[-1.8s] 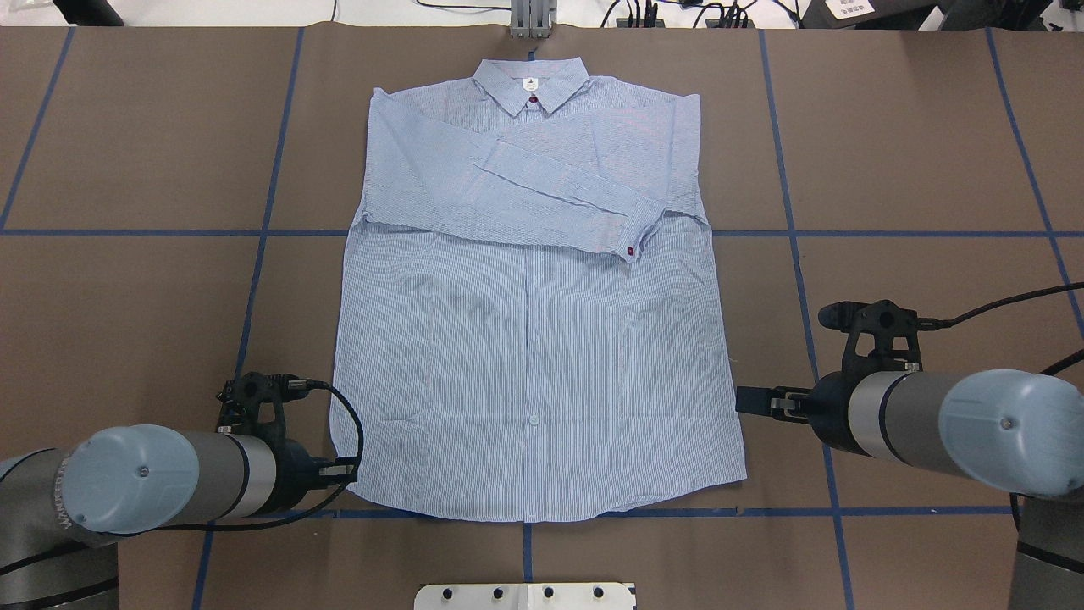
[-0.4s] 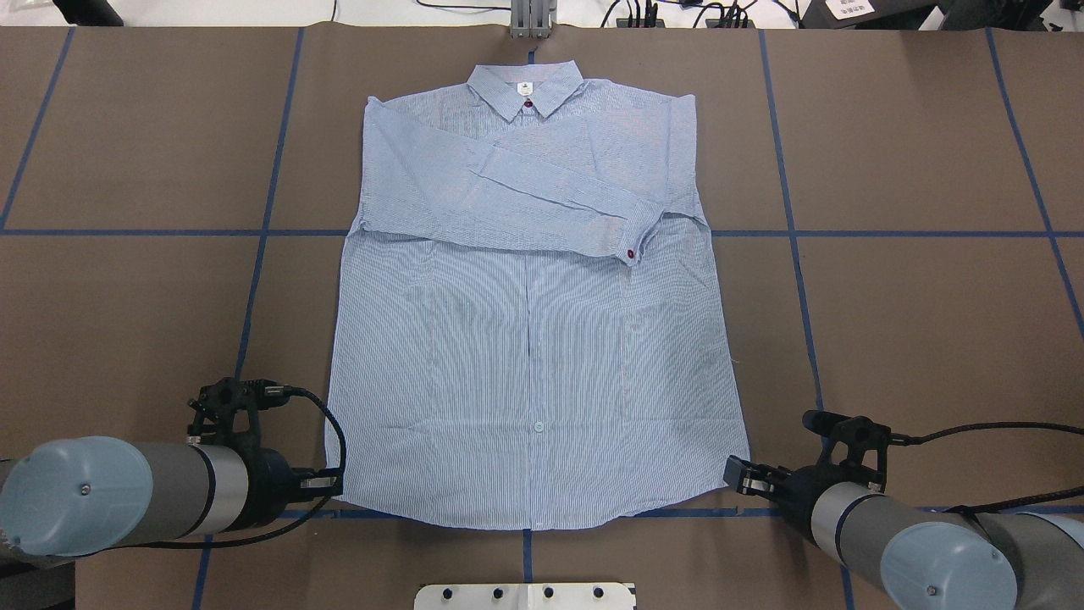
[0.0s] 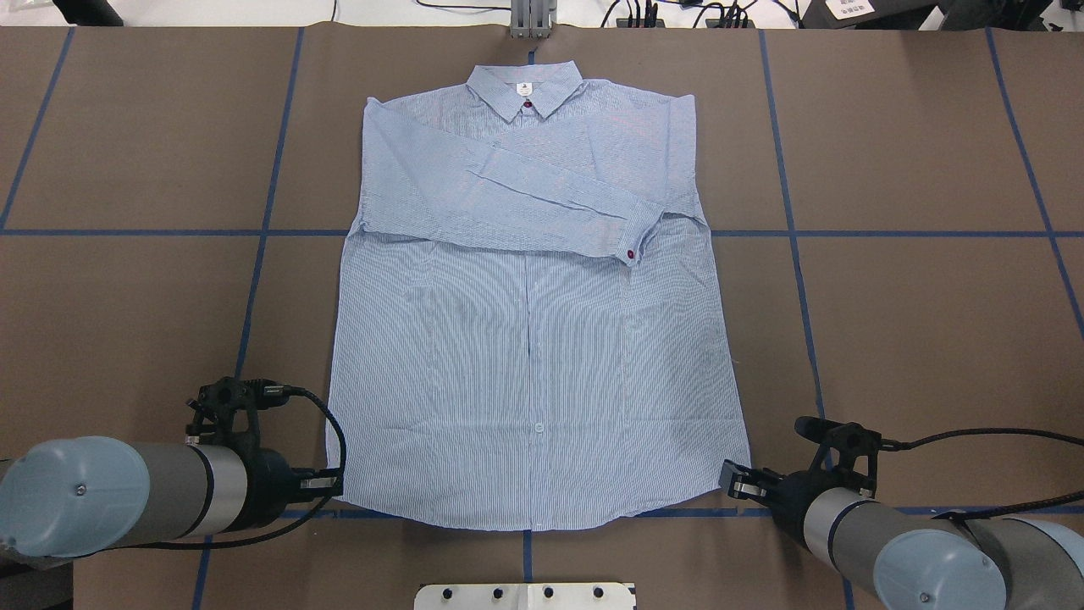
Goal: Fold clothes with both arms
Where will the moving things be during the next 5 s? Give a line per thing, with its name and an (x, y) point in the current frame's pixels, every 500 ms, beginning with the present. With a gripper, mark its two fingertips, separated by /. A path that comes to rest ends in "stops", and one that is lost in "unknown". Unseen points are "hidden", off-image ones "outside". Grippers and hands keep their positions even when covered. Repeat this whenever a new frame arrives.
light blue striped shirt: (534, 310) (534, 310) (533, 314) (528, 344) (539, 409) (538, 379) (536, 339) (534, 299) (536, 291) stops
robot's left gripper: (337, 481)/(339, 481) (338, 481)/(340, 481) (339, 484)/(341, 484) (331, 517)/(333, 517) (292, 568)/(294, 568) (336, 421)/(338, 420) (327, 283)/(329, 282) (334, 218)/(335, 217) (352, 196)/(353, 195) (357, 195)/(360, 195) (340, 188)/(375, 191)
robot's right gripper: (726, 466)/(767, 474) (725, 468)/(748, 473) (733, 465)/(734, 465) (747, 465)/(749, 466) (808, 498)/(810, 499) (750, 397)/(752, 398) (722, 299)/(724, 300) (716, 230)/(717, 231) (707, 199)/(708, 199) (705, 198)/(707, 198) (686, 182)/(720, 190)

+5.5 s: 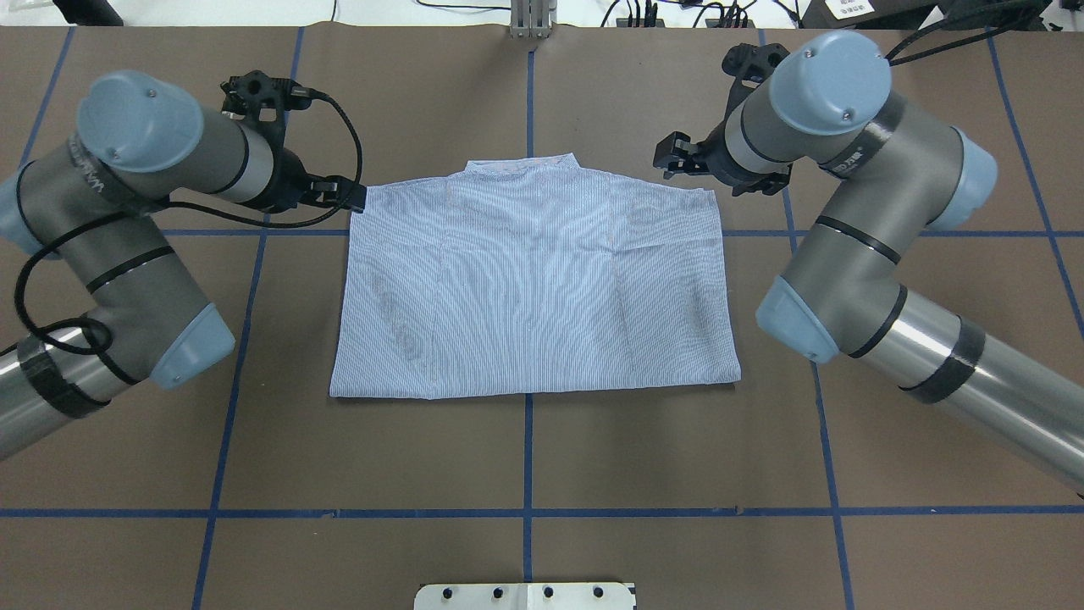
light blue striped shirt: (535, 285) (535, 285) (535, 285) (535, 285) (535, 285) (535, 285) (535, 285) (536, 286) (535, 286) (510, 281) (485, 253)
robot's left gripper: (302, 199)/(362, 204) (275, 267)/(331, 275) (306, 342)/(358, 346) (331, 367)/(369, 371) (335, 373)/(369, 377) (334, 375)/(369, 378) (336, 376)/(368, 379) (349, 383)/(362, 385) (348, 384)/(349, 384) (305, 328)/(306, 329) (299, 176)/(300, 176)
robot's right gripper: (670, 175)/(733, 190) (735, 189)/(800, 197) (745, 189)/(811, 197) stops

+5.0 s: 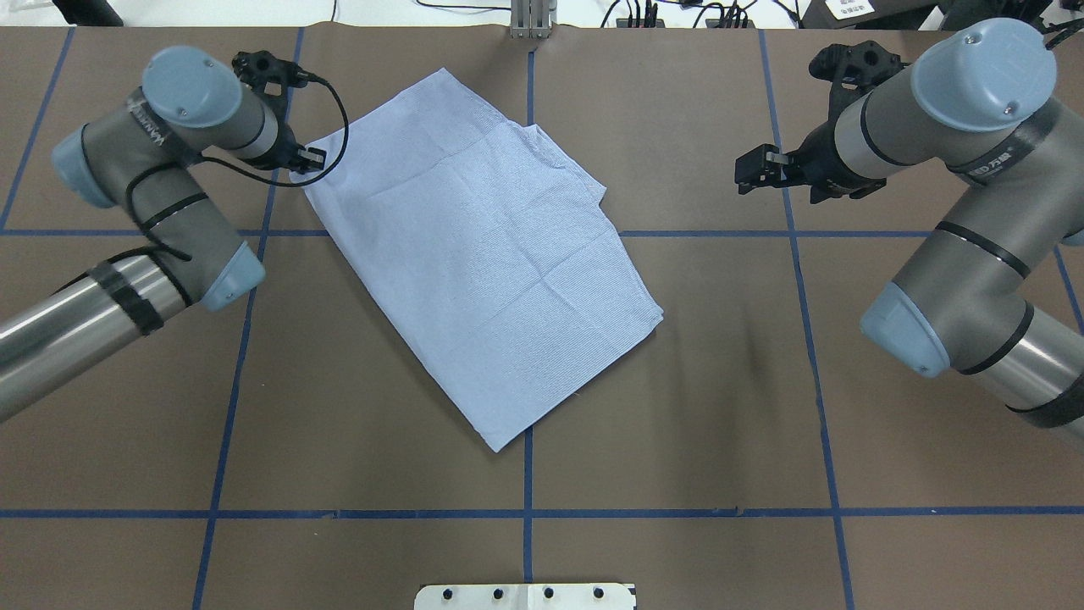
light blue striped shirt: (483, 251) (484, 239) (483, 239) (483, 239) (483, 239) (483, 239) (483, 239) (483, 239) (486, 245) (500, 280) (503, 287)
robot's left gripper: (304, 166)/(304, 166) (341, 97)/(343, 98) (291, 107)/(341, 120) (270, 139)/(331, 150) (279, 164)/(340, 173) (281, 168)/(341, 177) (280, 169)/(341, 177) (281, 168)/(341, 177) (284, 170)/(345, 178) (300, 184)/(360, 193) (330, 232)/(390, 236)
robot's right gripper: (743, 188)/(809, 196) (738, 186)/(803, 195) (676, 209)/(740, 224) (617, 255)/(672, 283) (602, 282)/(646, 311) (614, 304)/(652, 331) (614, 313)/(645, 335) (620, 323)/(628, 328) (627, 329)/(628, 330) (621, 391)/(622, 391) (613, 394)/(637, 409)

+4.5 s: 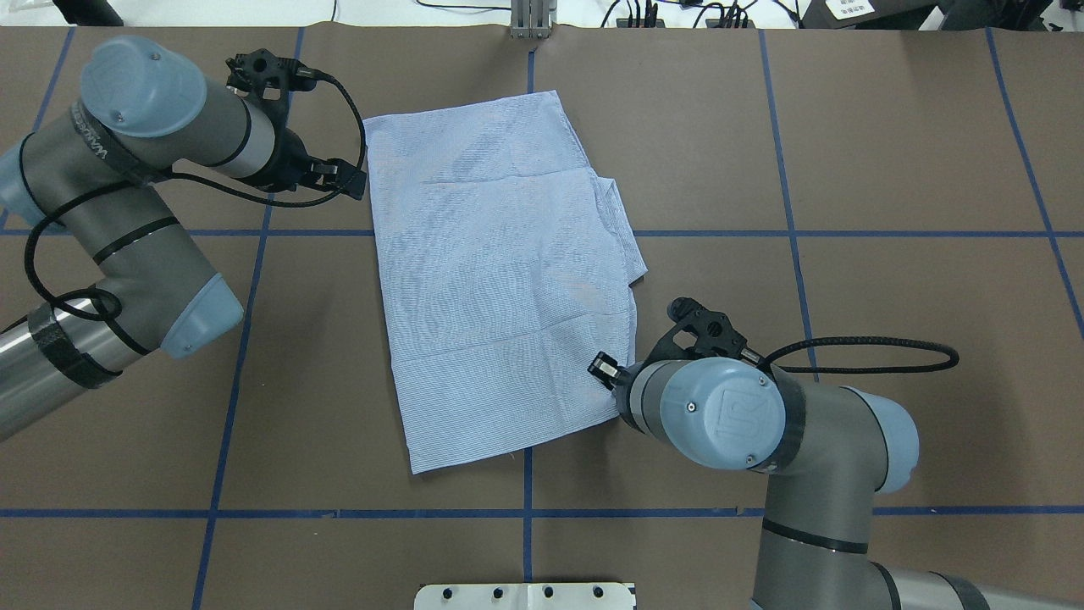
robot's left gripper: (300, 184)/(360, 193) (330, 232)/(390, 236) (340, 336)/(402, 331) (361, 414)/(422, 399) (377, 437)/(431, 421) (387, 460)/(438, 447) (395, 477)/(442, 465) (408, 476)/(441, 468) (409, 473)/(439, 466) (415, 465)/(430, 462) (424, 462)/(424, 462)
robot's right gripper: (621, 391)/(622, 391) (613, 394)/(637, 409) (611, 359)/(672, 387) (617, 346)/(680, 375) (617, 346)/(681, 374) (619, 346)/(683, 375) (622, 347)/(685, 375) (622, 347)/(685, 375) (622, 347)/(685, 376) (627, 349)/(690, 377) (629, 368)/(686, 398)

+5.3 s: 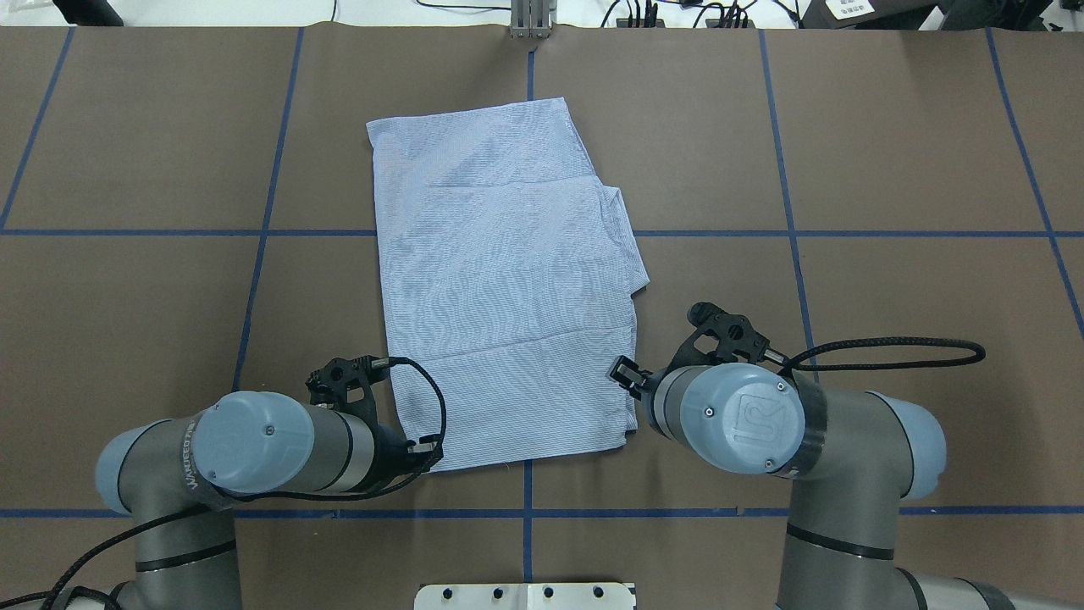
light blue striped shirt: (503, 288) (503, 288) (503, 288) (503, 288) (503, 288) (503, 288) (503, 288) (503, 288) (513, 309) (524, 331) (542, 362)
robot's left gripper: (425, 462)/(426, 462) (426, 463)/(427, 463) (427, 463)/(428, 463) (427, 464)/(428, 463) (427, 464)/(428, 464) (427, 464)/(428, 464) (427, 464)/(428, 464) (427, 464)/(428, 464) (429, 463)/(430, 463) (440, 468)/(440, 467) (421, 486)/(421, 486)
robot's right gripper: (627, 387)/(673, 417) (622, 400)/(663, 432) (614, 399)/(654, 430) (613, 400)/(649, 428) (608, 399)/(638, 423) (610, 402)/(639, 425) (612, 404)/(639, 425) (617, 409)/(631, 420) (620, 410)/(621, 411) (628, 426)/(629, 427) (667, 485)/(668, 486)

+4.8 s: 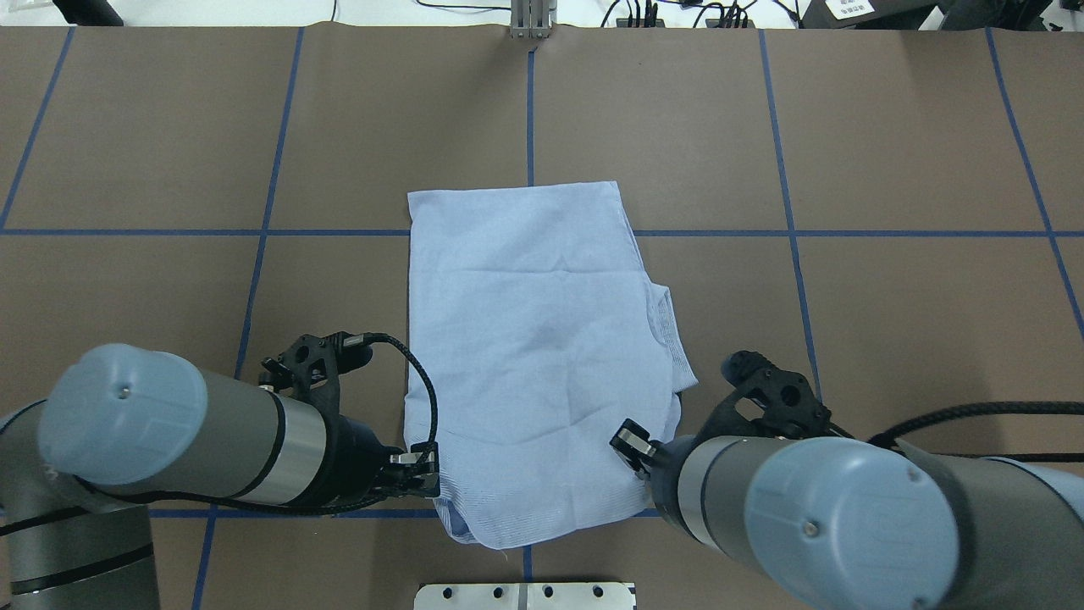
light blue striped shirt: (540, 364) (544, 360) (547, 354) (547, 337) (546, 323) (546, 307) (548, 291) stops
robot's left gripper: (435, 483)/(436, 483) (419, 455)/(420, 455) (436, 358)/(436, 358) (433, 290)/(433, 290) (443, 257)/(443, 257) (440, 241)/(441, 241) (449, 223)/(451, 223) (411, 194)/(463, 188) (371, 196)/(431, 201) (362, 196)/(423, 203) (362, 197)/(422, 204)
robot's right gripper: (645, 467)/(646, 468) (671, 475)/(672, 476) (655, 390)/(657, 391) (645, 330)/(646, 331) (632, 284)/(633, 285) (637, 256)/(638, 257) (644, 240)/(646, 241) (615, 209)/(662, 231) (584, 226)/(643, 252) (548, 292)/(609, 312) (535, 336)/(597, 351)

